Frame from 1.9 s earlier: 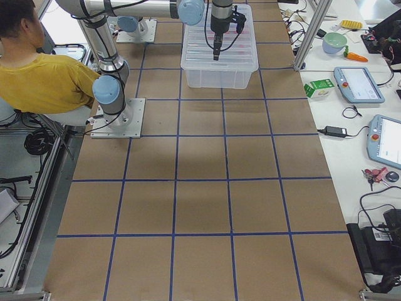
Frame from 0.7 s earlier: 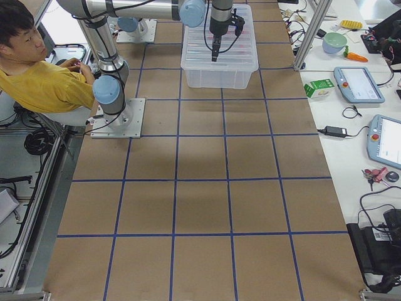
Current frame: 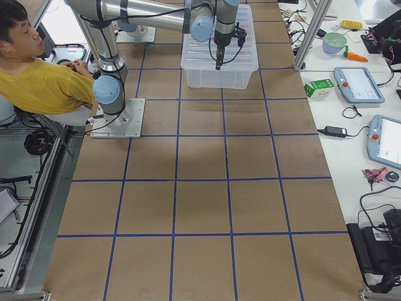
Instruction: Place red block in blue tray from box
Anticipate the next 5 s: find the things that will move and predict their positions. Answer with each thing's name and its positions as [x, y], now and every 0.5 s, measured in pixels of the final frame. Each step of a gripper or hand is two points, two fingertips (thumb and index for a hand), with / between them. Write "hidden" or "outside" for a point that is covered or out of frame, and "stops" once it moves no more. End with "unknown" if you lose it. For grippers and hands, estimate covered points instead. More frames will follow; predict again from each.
clear plastic box lid: [219, 41] [219, 41] [219, 41] [219, 41] [219, 41] [220, 43] [220, 48] [220, 53] [221, 57] [221, 59] [221, 61]
human hand on the right: [75, 64]/[73, 61] [75, 66]/[71, 63] [74, 68]/[69, 65] [72, 64]/[69, 60] [70, 60]/[69, 55] [64, 54]/[64, 49] [54, 46]/[54, 41] [44, 39]/[43, 33] [39, 35]/[39, 29] stops
robot's right gripper: [219, 56]/[218, 69] [217, 61]/[216, 73] [217, 63]/[216, 75] [219, 66]/[218, 78] [221, 68]/[220, 80] [222, 71]/[222, 83] [224, 78]/[224, 91] [224, 85]/[226, 98] [225, 89]/[227, 102] stops

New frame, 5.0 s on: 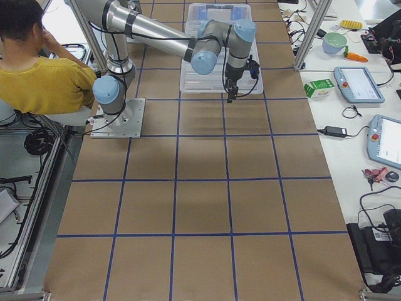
robot's left gripper: outside outside/[214, 0] [213, 8]/[212, 16] [212, 16]/[211, 24] [212, 20]/[211, 28] [212, 22]/[211, 30] [211, 25]/[210, 33] [210, 28]/[209, 36] [209, 30]/[209, 36] [211, 31]/[211, 34] [216, 15]/[216, 17]
robot's right gripper: [227, 89]/[229, 102] [226, 78]/[226, 91] [222, 74]/[222, 87] [220, 73]/[220, 86] [219, 70]/[219, 84] stops

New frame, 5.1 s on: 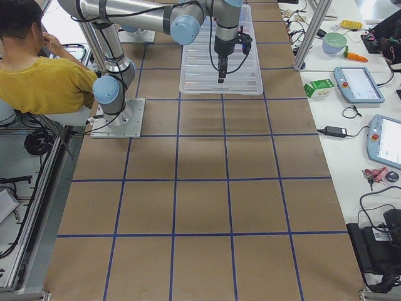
green-handled rod tool: hidden hidden hidden hidden hidden hidden hidden hidden hidden [30, 36] [20, 28]
human hand on the right: [44, 41]/[43, 34] [59, 52]/[59, 46] [73, 62]/[75, 58] [75, 63]/[77, 60] [77, 64]/[79, 61] [79, 62]/[81, 59] [82, 61]/[83, 57] [84, 59]/[84, 54] [62, 52]/[62, 46] [43, 43]/[42, 37] [29, 33]/[27, 26]
robot's left gripper: [216, 8]/[216, 11] outside outside [217, 2]/[217, 4] [216, 7]/[216, 10] outside/[217, 6] outside outside outside stops
robot's right gripper: [221, 69]/[221, 83] [221, 70]/[221, 83] [221, 69]/[221, 83] [221, 68]/[221, 82] [221, 68]/[221, 82] [220, 69]/[221, 82] [220, 70]/[220, 83] [222, 77]/[222, 91] [226, 91]/[225, 106] [224, 98]/[223, 112] [223, 97]/[223, 112]

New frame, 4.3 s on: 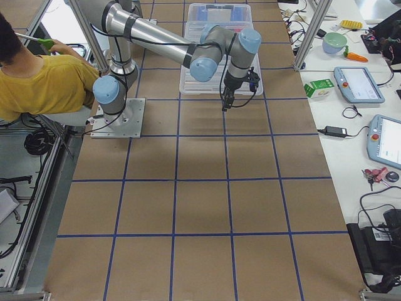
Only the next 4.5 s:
clear plastic box lid: [221, 62] [221, 60] [221, 58] [220, 54] [219, 48] [219, 43] stops
green-handled rod tool: [34, 40] [24, 31] [14, 23] [9, 19] hidden hidden hidden hidden hidden hidden
human hand on the right: [48, 47]/[48, 41] [34, 37]/[32, 30] [20, 26]/[17, 19] [13, 21]/[9, 14] outside outside outside outside outside outside
robot's right gripper: [225, 96]/[224, 110] [223, 99]/[223, 113] [223, 93]/[223, 107] [225, 85]/[224, 97] [224, 79]/[224, 91] [223, 75]/[223, 86] [221, 72]/[222, 83] [221, 70]/[223, 82] [226, 58]/[227, 70] [226, 42]/[227, 54]

